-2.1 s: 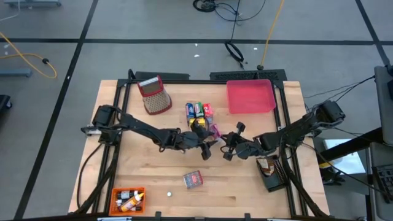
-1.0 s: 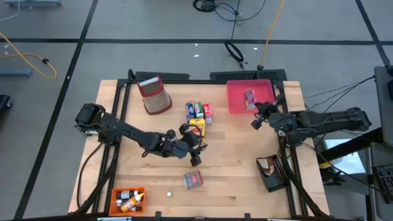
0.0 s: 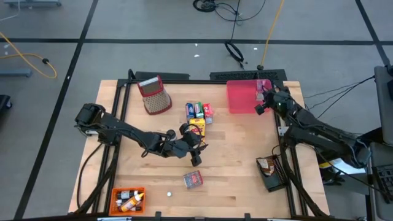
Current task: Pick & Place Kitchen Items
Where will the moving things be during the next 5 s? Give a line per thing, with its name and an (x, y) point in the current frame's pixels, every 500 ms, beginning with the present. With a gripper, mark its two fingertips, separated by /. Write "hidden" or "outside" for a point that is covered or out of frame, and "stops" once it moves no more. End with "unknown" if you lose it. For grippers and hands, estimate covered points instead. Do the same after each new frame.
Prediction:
robot's right gripper: (263, 92)/(263, 92) (266, 90)/(266, 90) (266, 90)/(267, 90) (266, 93)/(270, 91) (265, 93)/(273, 89) (266, 93)/(274, 90) (262, 91)/(270, 87) (242, 112)/(244, 105) (231, 127)/(232, 120) (222, 128)/(224, 121) (214, 123)/(218, 117)

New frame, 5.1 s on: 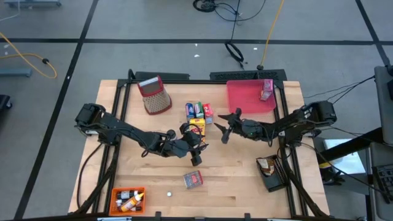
red carton: (208, 114) (208, 114) (208, 114) (207, 113) (207, 113) (214, 108) (226, 103) (247, 99) (257, 97) (265, 95) (265, 94)
robot's right gripper: (214, 122)/(218, 116) (214, 121)/(218, 115) (210, 120)/(214, 114) (208, 118)/(211, 113) (209, 115)/(210, 115) (214, 112)/(214, 112) (229, 106)/(229, 106) (250, 102)/(250, 102) (265, 101)/(265, 101) (267, 99)/(267, 99) (266, 97)/(266, 97)

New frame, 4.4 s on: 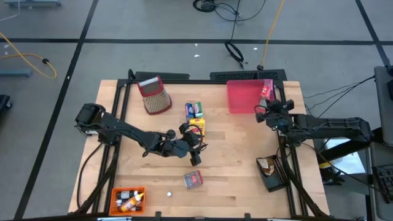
robot's left gripper: (204, 137)/(207, 144) (204, 135)/(208, 143) (204, 135)/(208, 143) (204, 135)/(208, 143) (204, 135)/(208, 143) (204, 135)/(208, 143) (204, 135)/(207, 143) (199, 138)/(203, 145) (192, 139)/(195, 145) (186, 132)/(191, 138) (187, 128)/(192, 134)
robot's right gripper: (267, 100)/(267, 100) (266, 98)/(266, 98) (266, 97)/(267, 97) (267, 96)/(273, 95) (267, 95)/(275, 93) (268, 92)/(274, 90) (246, 106)/(249, 102) (231, 129)/(231, 124) (220, 135)/(221, 131) (211, 138)/(212, 133) (206, 136)/(207, 132)

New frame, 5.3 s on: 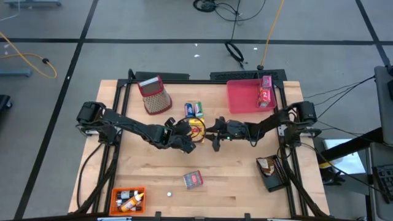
robot's right gripper: (203, 135)/(204, 130) (202, 132)/(204, 128) (202, 133)/(204, 128) (198, 134)/(200, 131) (198, 135)/(199, 133) (198, 134)/(201, 130) (198, 132)/(200, 129) (197, 132)/(199, 129) (195, 131)/(197, 128) (193, 131)/(196, 128) (188, 135)/(190, 133)

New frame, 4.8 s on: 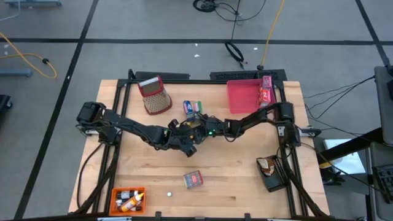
yellow box: (192, 131) (192, 131) (191, 133) (197, 135) (214, 125) (226, 110) (237, 95) (238, 88) (236, 84) (235, 81) (233, 83)
robot's right gripper: (190, 134)/(193, 131) (189, 133)/(189, 133) (190, 135)/(190, 135) (198, 132)/(198, 132) (219, 122)/(219, 122) (238, 107)/(238, 107) (244, 94)/(244, 94) (241, 88)/(241, 88) (236, 83)/(236, 83) (238, 80)/(238, 80) (235, 82)/(236, 81)

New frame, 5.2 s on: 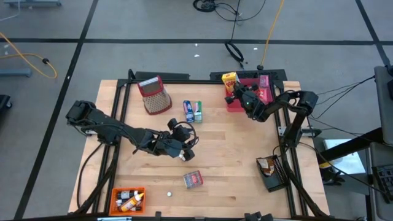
yellow box: (232, 84) (234, 85) (237, 85) (240, 86) stops
green carton: (198, 111) (198, 111) (198, 111) (198, 111) (198, 111) (197, 111) (197, 111) (197, 111) (200, 109) (206, 106) (217, 101)
robot's left gripper: (195, 129)/(199, 137) (195, 129)/(199, 137) (195, 129)/(199, 136) (195, 129)/(199, 136) (193, 125)/(197, 132) (190, 121)/(195, 128) stops
robot's right gripper: (235, 82)/(237, 81) (240, 80)/(245, 78) (229, 89)/(235, 85) (211, 122)/(213, 116) (205, 120)/(208, 114) (200, 119)/(203, 113) (198, 117)/(200, 111) (198, 115)/(200, 110) (199, 112)/(200, 112) (203, 108)/(203, 108) (217, 99)/(217, 99)

